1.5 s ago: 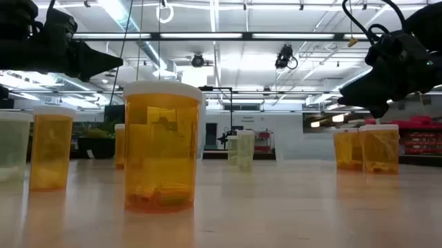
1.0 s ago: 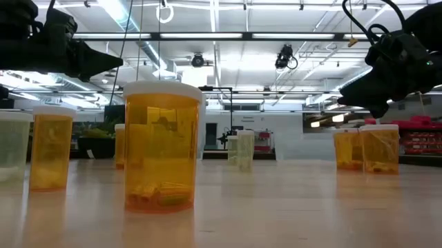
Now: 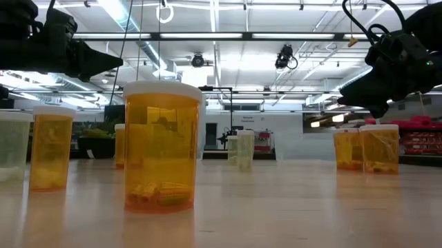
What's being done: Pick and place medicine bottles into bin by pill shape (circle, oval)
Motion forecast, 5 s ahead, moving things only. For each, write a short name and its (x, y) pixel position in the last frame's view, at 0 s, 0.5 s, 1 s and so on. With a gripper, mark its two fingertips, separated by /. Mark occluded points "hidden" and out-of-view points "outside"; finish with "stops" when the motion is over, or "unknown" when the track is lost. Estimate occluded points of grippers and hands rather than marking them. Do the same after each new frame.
robot's right gripper: (339, 96)/(336, 104) (339, 96)/(336, 104) (339, 96)/(336, 104) (339, 96)/(336, 104) (338, 96)/(336, 104) (339, 97)/(337, 105) (341, 92)/(339, 99) (335, 85)/(334, 93) (327, 95)/(326, 101) (327, 102)/(327, 107) (337, 105)/(338, 110)

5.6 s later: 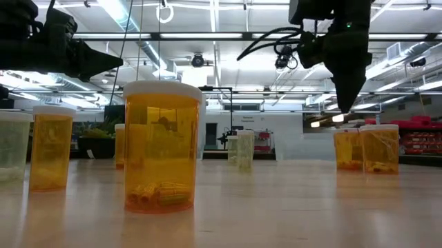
small amber pill bottle: (349, 149) (349, 149) (349, 149) (349, 149) (349, 149) (349, 149) (349, 149) (349, 149) (342, 141) (335, 132) (328, 123)
robot's right gripper: (343, 109)/(346, 113) (342, 115)/(346, 116) (340, 119)/(343, 120) (336, 119)/(339, 119) (342, 129)/(343, 126) (343, 132)/(345, 130) (351, 146)/(353, 142) (353, 146)/(354, 143) (352, 141)/(352, 139) (340, 126)/(340, 126) (332, 118)/(331, 119)

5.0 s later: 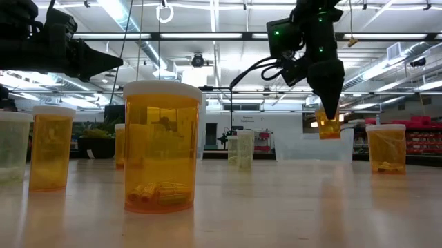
small amber pill bottle: (328, 123) (323, 118) (318, 114) (316, 114) (324, 127) (333, 141) (335, 145) stops
robot's right gripper: (332, 118)/(331, 119) (325, 116)/(325, 117) (317, 106)/(318, 106) (315, 110)/(318, 110) (322, 131)/(325, 130) (332, 141)/(336, 140) (334, 142)/(339, 140) (335, 142)/(341, 139) (335, 136)/(340, 132) (334, 129)/(340, 126) (320, 126)/(323, 124)

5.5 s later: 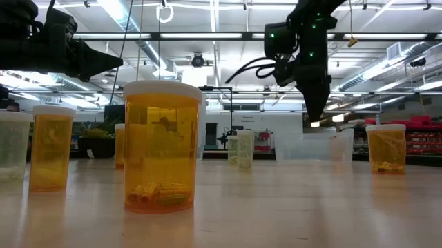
amber pill bottle with white cap: (387, 149) (387, 149) (387, 149) (387, 149) (387, 149) (382, 145) (362, 131) (334, 117) (323, 116) (327, 123) (333, 132)
robot's right gripper: (313, 120)/(316, 121) (321, 111)/(325, 115) (346, 111)/(343, 114) (371, 133)/(368, 133) (393, 146)/(388, 145) (393, 146)/(389, 146) (358, 121)/(360, 125) (334, 114)/(336, 117) (322, 116)/(325, 116) (330, 125)/(334, 125) (337, 136)/(340, 136)

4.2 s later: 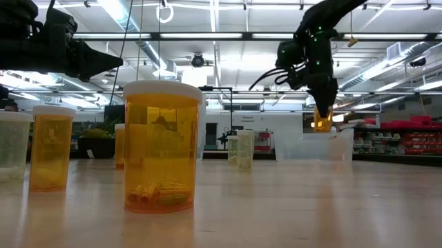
amber pill bottle with white cap: (323, 118) (329, 127) (335, 136) (340, 143) (340, 143) (341, 144) (342, 145) stops
robot's right gripper: (324, 117)/(327, 117) (335, 131)/(339, 131) (338, 139)/(341, 138) (338, 139)/(341, 138) (337, 139)/(341, 138) (338, 139)/(341, 138) (338, 139)/(342, 138) (326, 126)/(330, 127) (292, 116)/(295, 120) (260, 108)/(263, 112) (246, 97)/(249, 100)

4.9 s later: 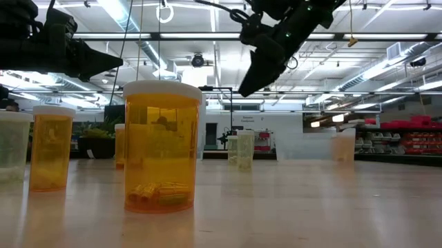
robot's left gripper: (122, 63)/(122, 62) (122, 64)/(122, 63) (124, 64)/(124, 64) (134, 75)/(133, 71) (128, 86)/(126, 80) (111, 118)/(98, 110) (120, 143)/(109, 144) (128, 153)/(122, 155) (133, 158)/(127, 160) (140, 157)/(136, 157) (161, 137)/(159, 135)
robot's right gripper: (241, 94)/(245, 97) (267, 86)/(268, 90) (302, 73)/(303, 82) (306, 67)/(305, 79) (309, 70)/(307, 81) (309, 72)/(308, 83) (310, 73)/(308, 84) (310, 73)/(309, 85) (312, 73)/(310, 85) (311, 74)/(311, 85) (309, 72)/(308, 83)

